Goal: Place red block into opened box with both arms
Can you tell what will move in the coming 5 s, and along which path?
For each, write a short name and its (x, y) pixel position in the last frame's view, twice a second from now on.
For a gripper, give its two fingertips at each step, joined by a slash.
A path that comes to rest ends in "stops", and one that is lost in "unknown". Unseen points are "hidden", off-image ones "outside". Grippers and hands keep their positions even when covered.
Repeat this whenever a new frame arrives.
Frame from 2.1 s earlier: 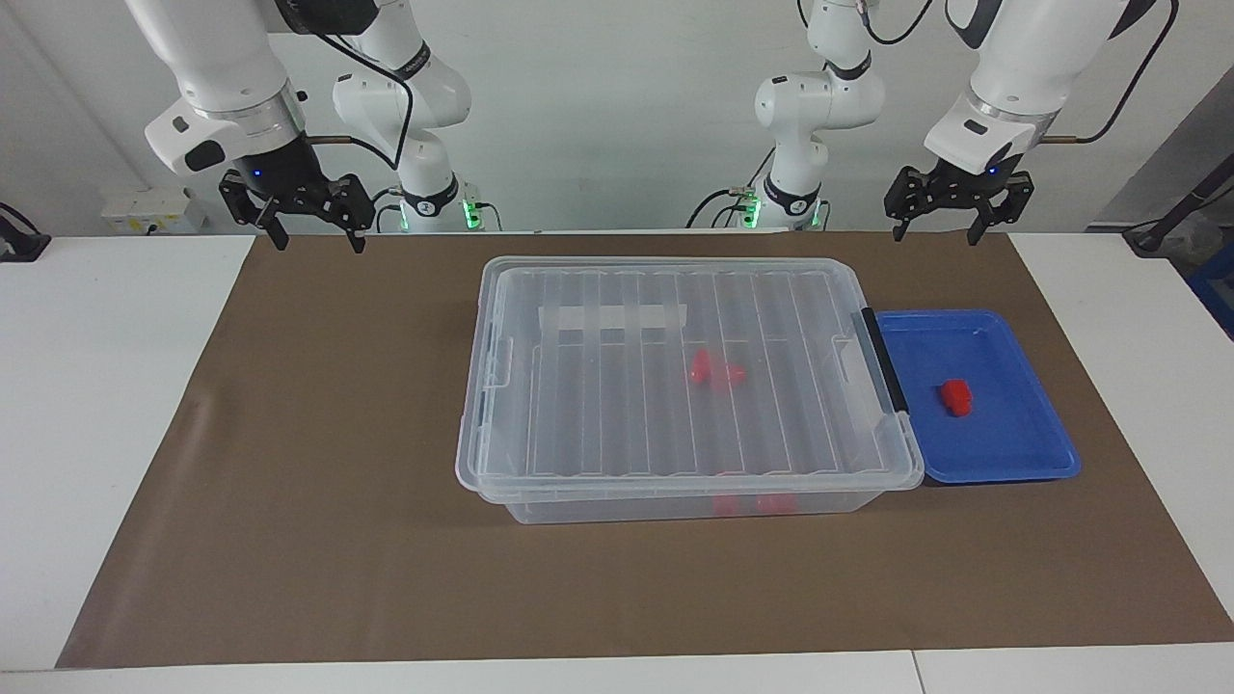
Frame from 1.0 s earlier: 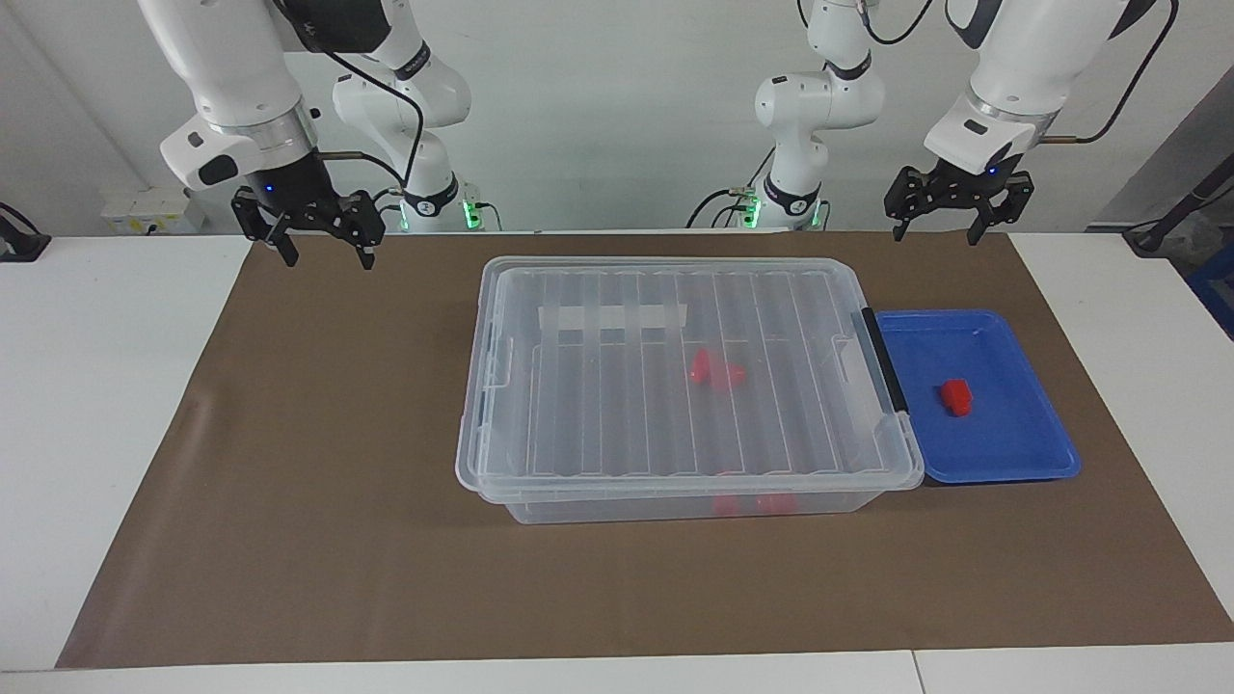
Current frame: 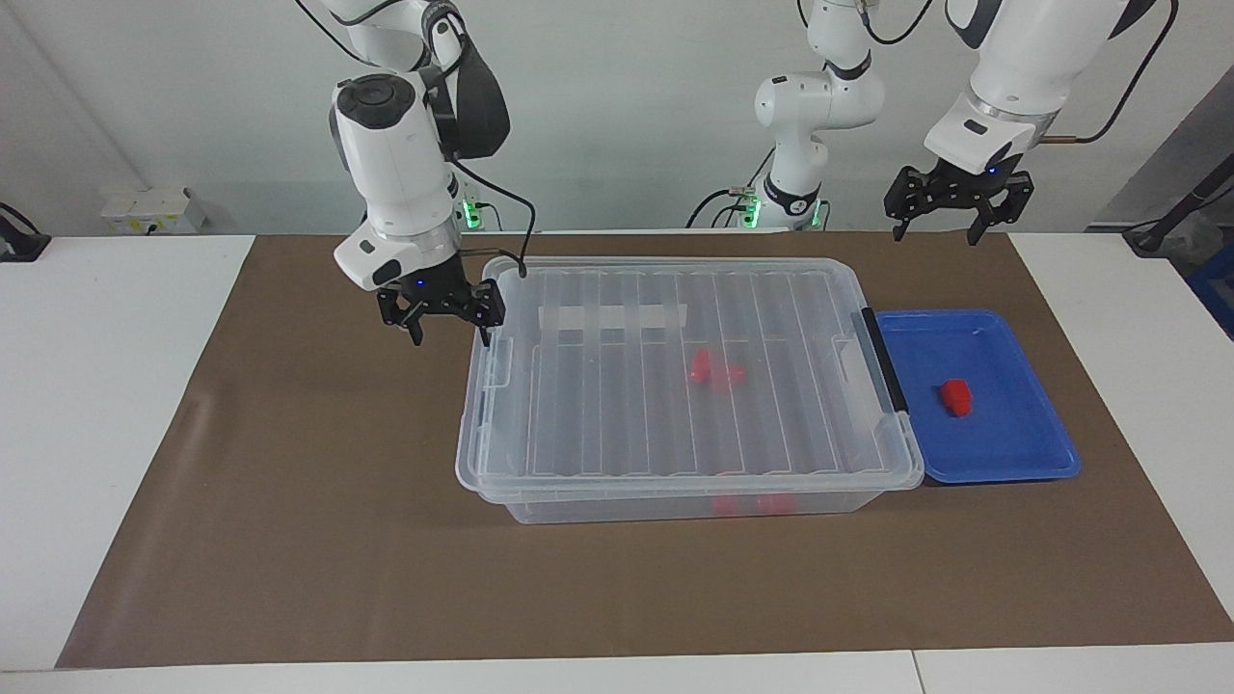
clear plastic lid: (681, 372) (681, 372) (679, 372) (666, 372) (619, 373) (576, 374) (547, 375) (518, 376) stops
red block: (956, 397) (956, 397) (956, 397) (956, 397) (956, 397) (956, 397) (956, 397) (956, 397) (958, 397) (966, 390) (961, 356)
robot's left gripper: (902, 236)/(971, 239) (910, 240)/(979, 242) (969, 296)/(1033, 290) (954, 324)/(1009, 317) (943, 358)/(996, 351) (953, 375)/(1005, 371) (943, 388)/(992, 385) (938, 391)/(986, 389) (945, 396)/(963, 395) (969, 370)/(988, 370) (880, 353)/(898, 348)
robot's right gripper: (421, 341)/(483, 342) (429, 354)/(490, 355) (432, 362)/(491, 364) (410, 367)/(470, 369) (355, 377)/(416, 377) (319, 378)/(381, 380) (268, 380)/(332, 379) (258, 378)/(321, 378) (254, 374)/(319, 374) (270, 320)/(336, 322) (272, 270)/(341, 275)

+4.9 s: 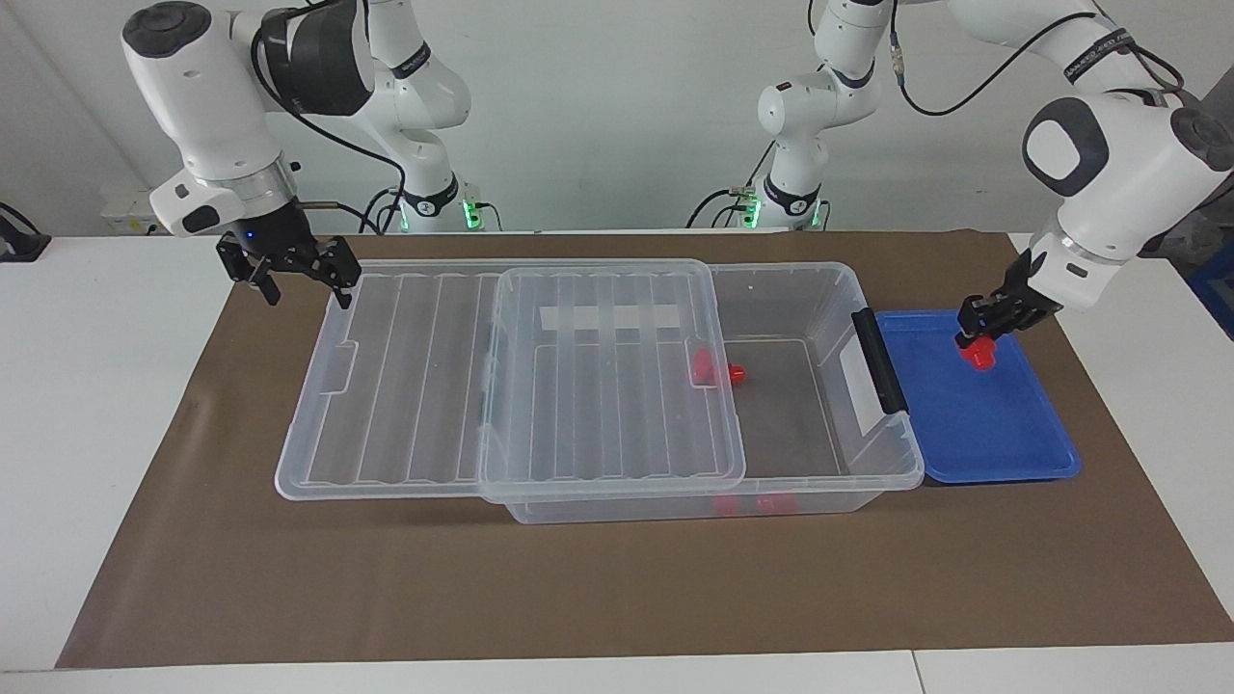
red block: (979, 351) (824, 394) (796, 410) (791, 433) (792, 444) stops
robot's left gripper: (902, 349)/(920, 344) (810, 389)/(827, 384) (782, 407)/(800, 403) (781, 432)/(800, 429) (779, 444)/(798, 441) (771, 443)/(816, 433) (768, 440)/(817, 429) (779, 427)/(829, 414) (783, 413)/(832, 397) (802, 373)/(853, 353) (908, 316)/(969, 305)
robot's right gripper: (274, 277)/(342, 282) (287, 249)/(359, 254) (280, 255)/(351, 261) (276, 256)/(346, 264) (277, 257)/(347, 264) (277, 257)/(347, 264) (277, 257)/(347, 264) (277, 257)/(347, 264) (270, 257)/(340, 265) (276, 283)/(312, 288) (263, 330)/(264, 330)

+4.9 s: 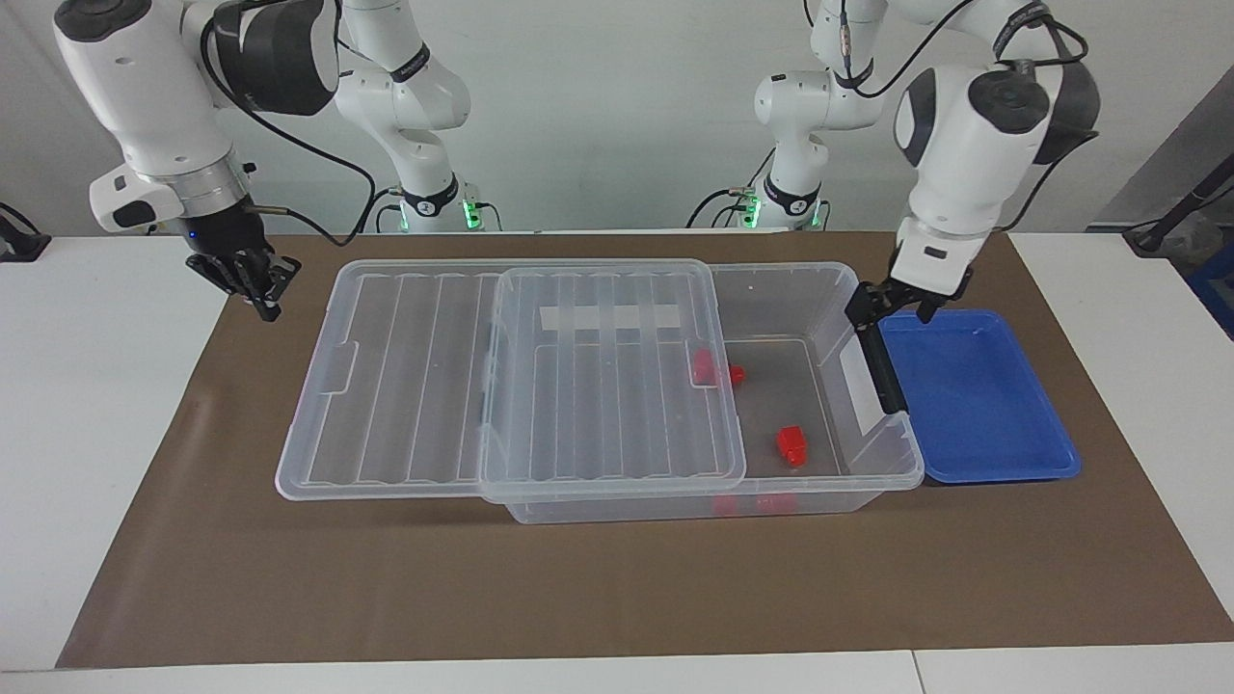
clear plastic lid: (511, 376) (511, 376) (516, 376) (540, 375) (575, 373) (622, 372) (651, 372) (677, 372) stops
robot's left gripper: (867, 335)/(924, 319) (984, 284)/(1051, 281) (978, 286)/(1044, 284) (948, 285)/(1017, 291) (887, 286)/(956, 300) (885, 287)/(954, 300) (886, 288)/(956, 301) (892, 289)/(962, 302) (891, 290)/(962, 302) (886, 290)/(957, 304) (917, 292)/(989, 302)
robot's right gripper: (272, 316)/(272, 316) (259, 370)/(260, 370) (279, 395)/(279, 395) (320, 392)/(321, 392) (362, 389)/(362, 389) (413, 377)/(413, 377) (448, 369)/(448, 369) (466, 365)/(467, 364) (467, 364)/(467, 364) (443, 359)/(443, 358) (374, 345)/(395, 344)

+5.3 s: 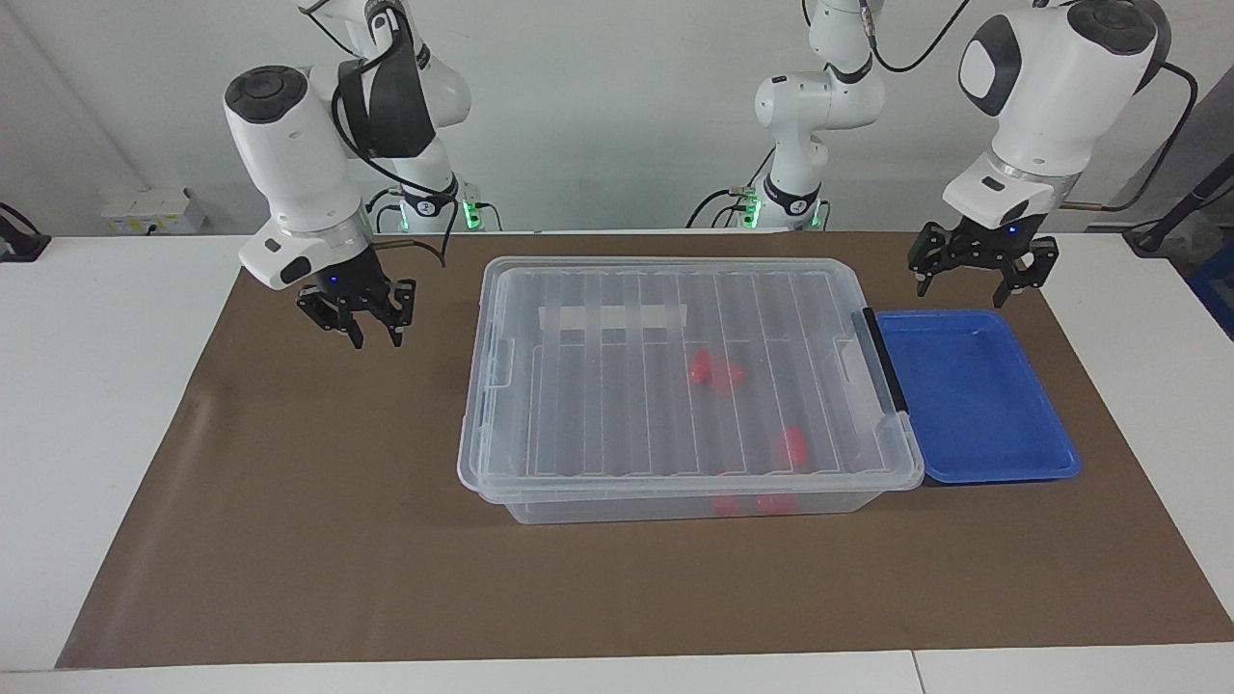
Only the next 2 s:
robot's left gripper: (930, 292)/(1002, 301) (927, 292)/(998, 301) (928, 291)/(999, 301) (946, 260)/(1021, 268) (946, 258)/(1023, 267)
robot's right gripper: (353, 342)/(403, 339) (316, 314)/(385, 314) (243, 250)/(315, 257) (251, 247)/(323, 254) (266, 248)/(338, 253)

